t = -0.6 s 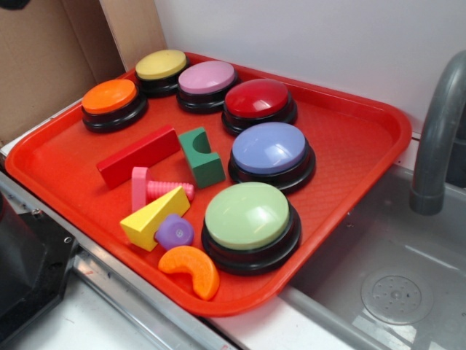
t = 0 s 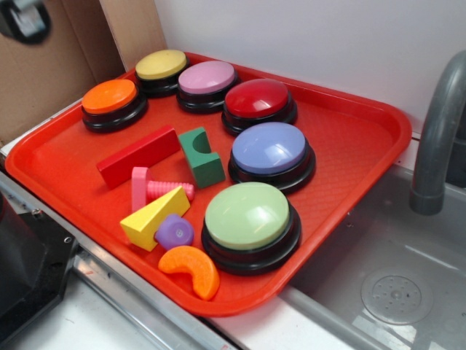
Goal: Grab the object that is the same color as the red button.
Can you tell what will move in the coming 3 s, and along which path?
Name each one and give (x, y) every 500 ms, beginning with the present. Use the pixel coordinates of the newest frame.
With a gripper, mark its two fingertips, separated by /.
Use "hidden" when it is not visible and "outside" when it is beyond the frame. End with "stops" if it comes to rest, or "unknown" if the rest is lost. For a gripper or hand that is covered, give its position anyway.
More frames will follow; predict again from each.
red rectangular block: (139, 157) (139, 157) (139, 157) (139, 157) (136, 148) (122, 109) (103, 45)
robot's right gripper: (4, 19)/(39, 31) (70, 93)/(106, 108) (108, 128)/(143, 144) (127, 152)/(161, 168) (131, 160)/(151, 170) (120, 112)/(140, 121) (87, 24)/(108, 30)

